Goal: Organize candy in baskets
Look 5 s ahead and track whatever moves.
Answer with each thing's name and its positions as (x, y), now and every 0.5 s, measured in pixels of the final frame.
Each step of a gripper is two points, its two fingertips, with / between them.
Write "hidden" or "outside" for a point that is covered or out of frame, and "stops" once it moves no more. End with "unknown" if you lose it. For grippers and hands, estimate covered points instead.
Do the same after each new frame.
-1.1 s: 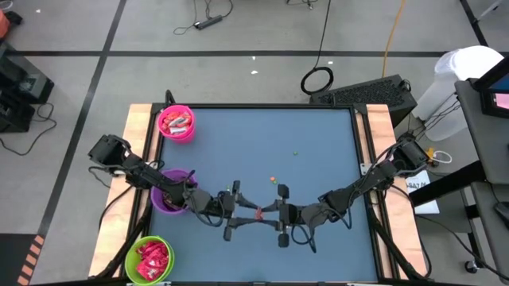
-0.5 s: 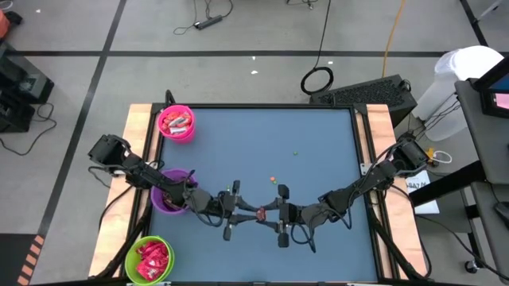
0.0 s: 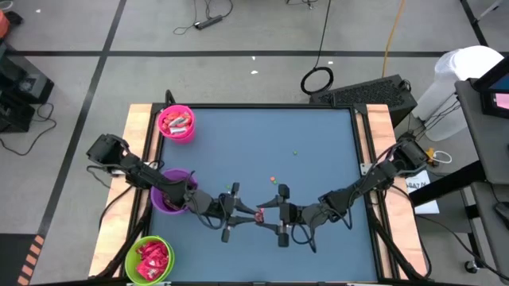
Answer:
pink and brown wrapped candy: (259, 216) (232, 203) (211, 196) (192, 191) (184, 189) stops
robot's left gripper: (258, 216)/(258, 221) (238, 204)/(237, 209) (196, 183)/(196, 187) (183, 182)/(184, 186) (191, 164)/(194, 175) (212, 150)/(214, 161) (213, 152)/(214, 161) (207, 153)/(208, 161) (198, 151)/(199, 159) (198, 153)/(198, 162) (200, 160)/(200, 169)
robot's right gripper: (256, 223)/(257, 207) (258, 226)/(259, 210) (258, 226)/(259, 210) (258, 222)/(259, 207) (258, 218)/(259, 203) (269, 201)/(269, 191) (295, 182)/(295, 182) (308, 171)/(308, 170) (311, 168)/(311, 167) (315, 163)/(315, 163) (317, 164)/(317, 163)

